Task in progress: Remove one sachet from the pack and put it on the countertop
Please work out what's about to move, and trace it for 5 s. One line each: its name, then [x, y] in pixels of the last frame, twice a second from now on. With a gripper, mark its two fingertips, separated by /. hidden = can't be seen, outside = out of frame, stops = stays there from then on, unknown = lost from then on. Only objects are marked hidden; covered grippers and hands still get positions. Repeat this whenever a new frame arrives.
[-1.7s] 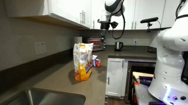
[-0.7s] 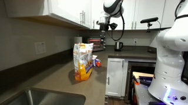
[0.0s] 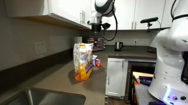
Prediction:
gripper: [95, 45]/[96, 46] [93, 42]/[94, 43] [92, 44]/[92, 45] [90, 42]/[90, 43] [86, 46]/[85, 46] [85, 47]/[84, 48] [84, 45]/[82, 46] [83, 44]/[82, 45] [84, 48]/[83, 49] [84, 56]/[83, 58] [85, 61]/[84, 64]

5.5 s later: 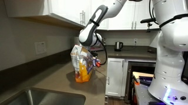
white and orange snack pack bag: [83, 64] [82, 65] [82, 64] [83, 63] [85, 62] [86, 61] [91, 60] [94, 60] stops
purple and white sachet: hidden hidden hidden hidden hidden [87, 45] [88, 43] [88, 40] [88, 36] hidden hidden
gripper: [86, 72]/[84, 75] [85, 75]/[84, 78] [85, 75]/[85, 76] [87, 70]/[87, 70] [88, 61]/[88, 61] [88, 53]/[88, 53] [88, 49]/[88, 49] [88, 48]/[88, 48] [87, 42]/[87, 42] [89, 41]/[89, 41] [94, 48]/[94, 48]

